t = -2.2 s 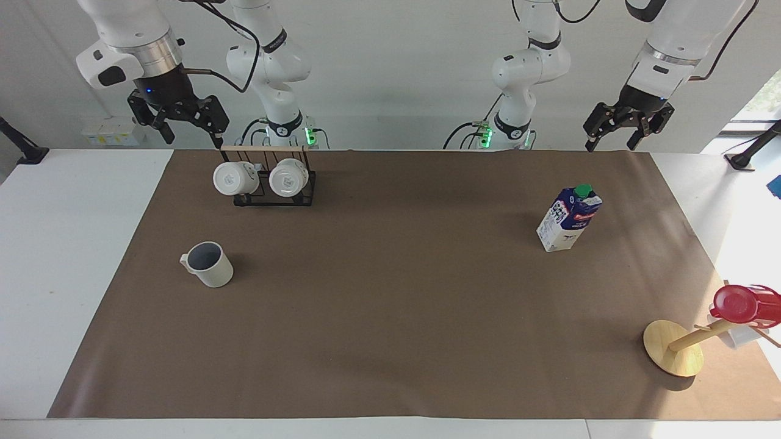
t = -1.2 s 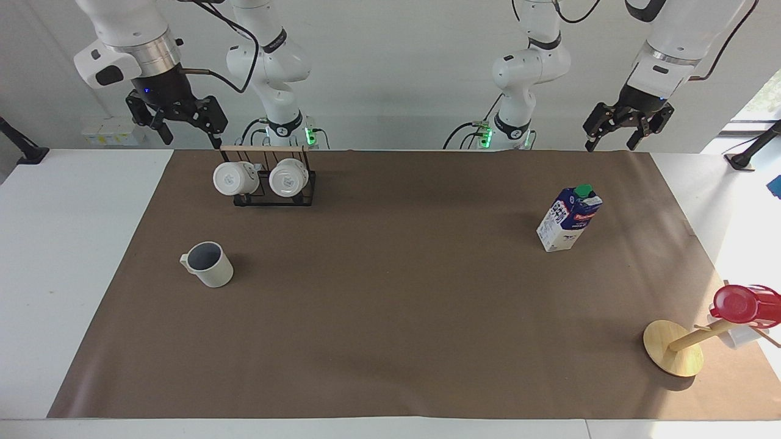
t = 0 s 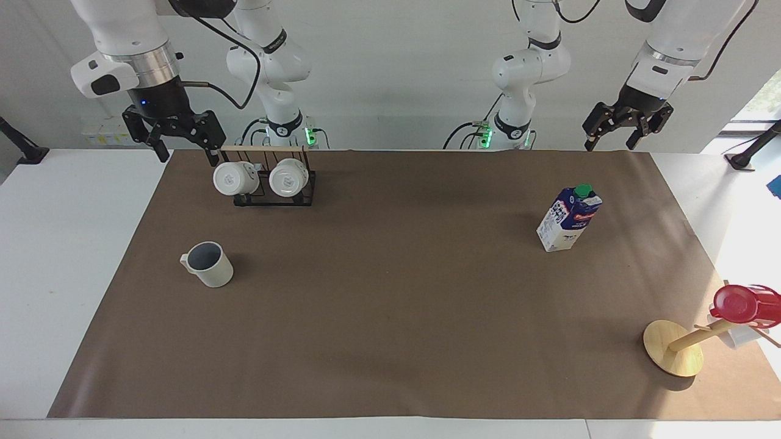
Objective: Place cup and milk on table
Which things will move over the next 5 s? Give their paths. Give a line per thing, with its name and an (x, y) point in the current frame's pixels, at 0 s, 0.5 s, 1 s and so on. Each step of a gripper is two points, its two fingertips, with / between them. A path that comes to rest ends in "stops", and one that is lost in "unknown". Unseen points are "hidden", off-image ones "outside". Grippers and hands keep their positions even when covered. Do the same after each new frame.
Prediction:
white mug with dark interior: (209, 265) (209, 265) (209, 265) (209, 265) (209, 265) (209, 265) (205, 262) (207, 258) (244, 250) (319, 233) (379, 218)
robot's right gripper: (167, 159)/(213, 163) (177, 192)/(220, 197) (189, 232)/(226, 237) (193, 243)/(229, 248) (199, 255)/(233, 260) (214, 267)/(236, 270) (223, 268)/(224, 268) (219, 263)/(220, 264) (256, 257)/(258, 257) (341, 235)/(343, 235) (398, 223)/(400, 223)

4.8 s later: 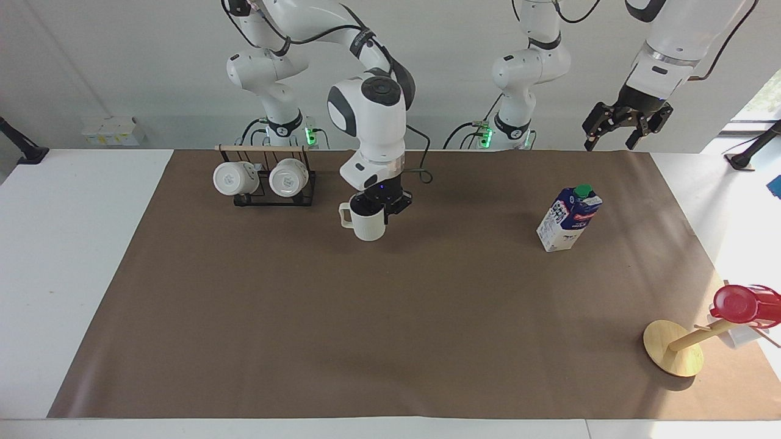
white mug with dark interior: (365, 218) (402, 218) (410, 218) (414, 223) stops
blue and white milk carton: (569, 218) (569, 218) (569, 218) (569, 218) (569, 218) (569, 218) (570, 218) (572, 213) (521, 206) (488, 207) (476, 213)
robot's left gripper: (591, 149)/(629, 146) (587, 150)/(625, 148) (575, 176)/(612, 175) (570, 191)/(606, 192) (565, 202)/(599, 203) (567, 204)/(594, 204) (571, 205)/(589, 205) (575, 199)/(594, 198) (523, 191)/(542, 190) (486, 190)/(504, 190) (474, 201)/(492, 201)
robot's right gripper: (382, 223)/(384, 223) (418, 224)/(419, 225) (425, 225)/(426, 225) (428, 229)/(431, 230) (424, 230)/(441, 231) (396, 218)/(433, 222) (301, 196)/(339, 205) (201, 150)/(243, 158) (181, 142)/(226, 150) stops

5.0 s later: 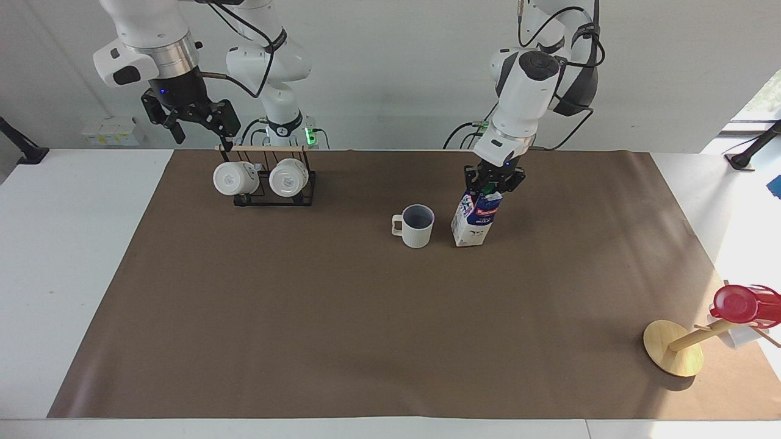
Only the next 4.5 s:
robot's left gripper: (474, 201)/(492, 201) (474, 202)/(492, 202) (474, 202)/(492, 202) (475, 203)/(492, 203) (468, 201)/(501, 200) (472, 190)/(507, 189) (517, 168)/(555, 168) (549, 150)/(589, 150) (563, 144)/(602, 146) (566, 144)/(606, 145)

